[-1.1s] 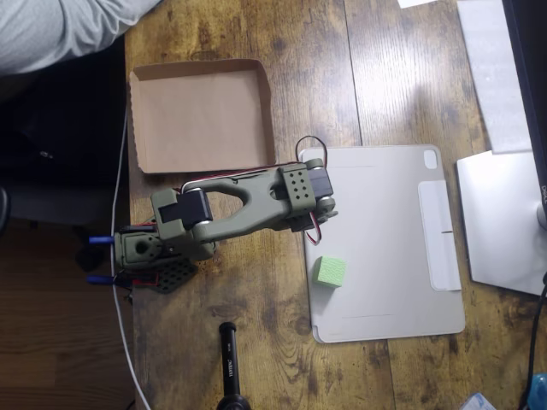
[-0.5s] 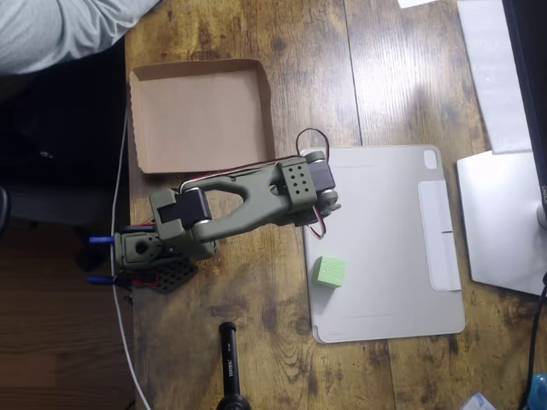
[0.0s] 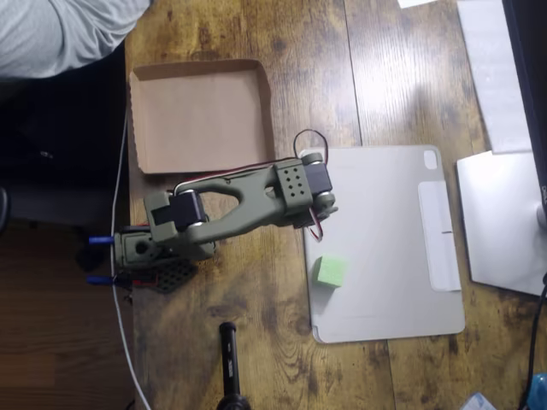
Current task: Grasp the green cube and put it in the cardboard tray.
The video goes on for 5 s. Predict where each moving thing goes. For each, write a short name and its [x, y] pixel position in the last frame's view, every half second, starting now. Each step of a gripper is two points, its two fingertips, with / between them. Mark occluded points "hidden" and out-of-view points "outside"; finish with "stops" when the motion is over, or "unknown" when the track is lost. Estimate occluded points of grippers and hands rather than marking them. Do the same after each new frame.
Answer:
green cube: [329, 272] [329, 272] [329, 272] [329, 272] [329, 272] [328, 272] [325, 271] [321, 270] [320, 262] [303, 204] [259, 141]
gripper: [254, 226]/[266, 225] [269, 233]/[297, 233] [298, 257]/[344, 256] [300, 286]/[345, 288] [292, 262]/[335, 263] [295, 265]/[337, 266] [294, 269]/[325, 270] [296, 270]/[314, 271] [295, 270]/[309, 271] [293, 212]/[306, 209] [248, 142]/[256, 132]

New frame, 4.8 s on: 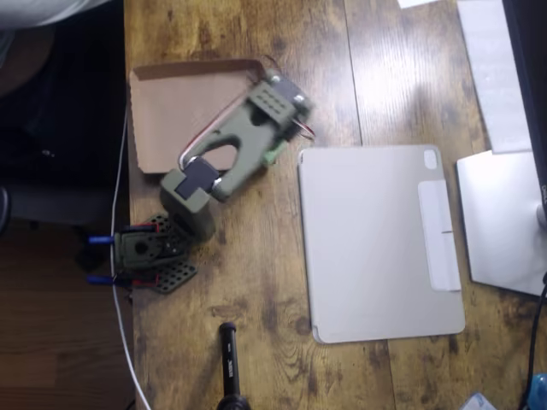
green cube: [268, 149] [244, 127] [241, 135] stops
gripper: [256, 166]/[266, 158] [235, 142]/[243, 132] [231, 152]/[239, 143] [231, 154]/[248, 134] [267, 169]/[289, 149] [264, 219]/[273, 217] [242, 229]/[244, 229] stops

